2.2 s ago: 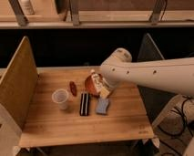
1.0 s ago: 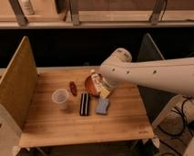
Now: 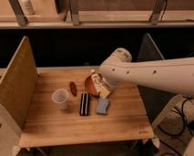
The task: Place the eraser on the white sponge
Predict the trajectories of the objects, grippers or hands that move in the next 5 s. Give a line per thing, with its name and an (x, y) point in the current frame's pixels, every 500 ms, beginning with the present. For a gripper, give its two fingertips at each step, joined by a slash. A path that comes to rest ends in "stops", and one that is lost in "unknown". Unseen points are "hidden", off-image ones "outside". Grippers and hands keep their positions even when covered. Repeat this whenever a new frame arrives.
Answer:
robot's right gripper: (103, 97)/(116, 80) (96, 89)/(110, 75) (92, 90)/(108, 79) (93, 93)/(109, 82) (91, 101)/(106, 90) (82, 101)/(98, 92) (83, 100)/(99, 92) (81, 103)/(98, 96) (75, 103)/(92, 95) (74, 104)/(91, 97) (77, 105)/(91, 99)

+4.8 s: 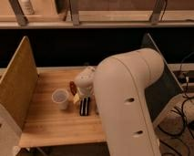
black eraser with white stripes: (85, 104) (83, 103) (80, 101) (78, 99) (93, 94) (100, 95) (102, 99) (105, 101) (103, 102) (104, 104) (103, 106)
robot's right gripper: (76, 104)/(92, 97) (77, 108)/(86, 104) (79, 103)/(80, 102) (78, 97)/(78, 96) (92, 92)/(93, 91) (99, 93)/(100, 93) (102, 96)/(103, 96) (105, 99)/(106, 99) (103, 99)/(104, 98) (103, 102)/(104, 101) (102, 104)/(104, 103)

